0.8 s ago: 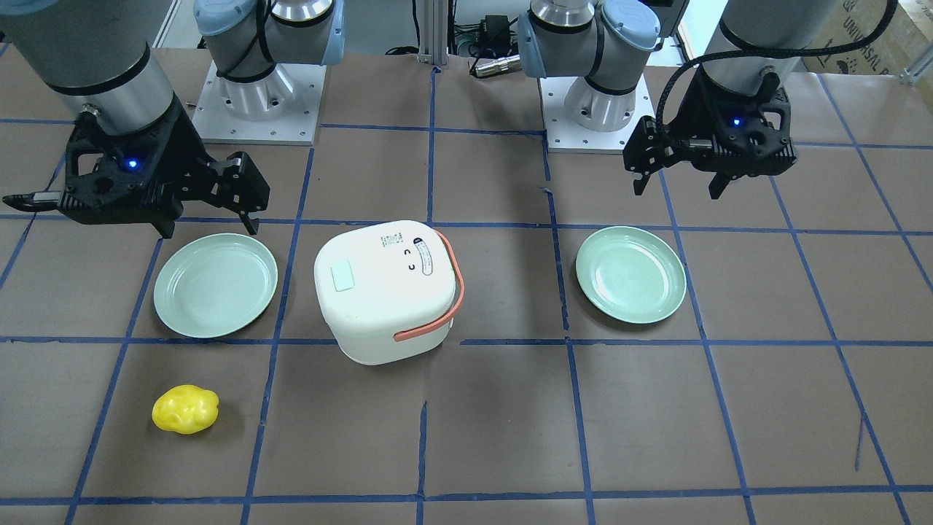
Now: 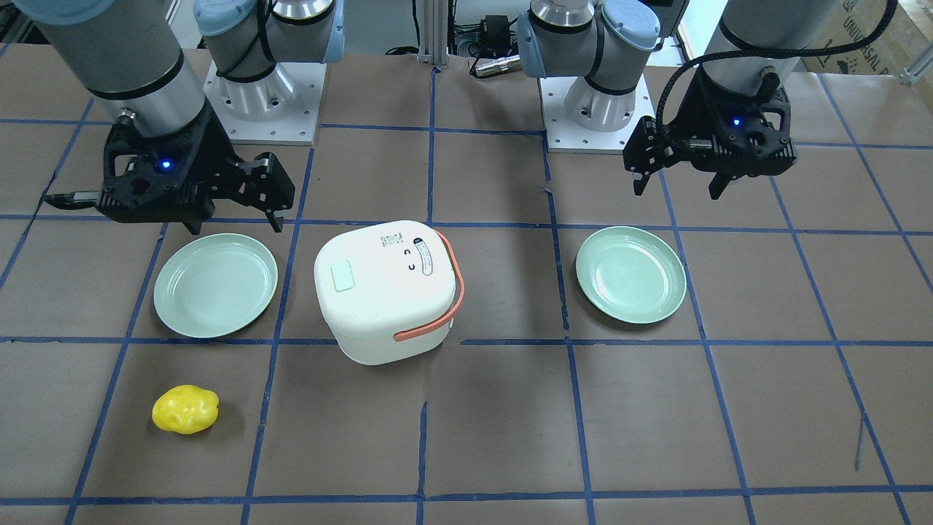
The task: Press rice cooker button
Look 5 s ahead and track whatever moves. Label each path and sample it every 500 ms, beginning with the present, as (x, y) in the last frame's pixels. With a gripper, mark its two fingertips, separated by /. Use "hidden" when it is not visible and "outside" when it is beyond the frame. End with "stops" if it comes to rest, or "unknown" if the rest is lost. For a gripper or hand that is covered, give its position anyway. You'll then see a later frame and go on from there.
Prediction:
robot's right gripper: (277, 226)/(201, 230) (351, 223)/(289, 224) (347, 250)/(340, 250) (343, 266)/(343, 266) (340, 270)/(340, 270) (340, 273)/(340, 273) (340, 275)/(340, 275) (340, 276)/(340, 276) (336, 272)/(335, 272) (321, 218)/(273, 220) (258, 206)/(177, 209)

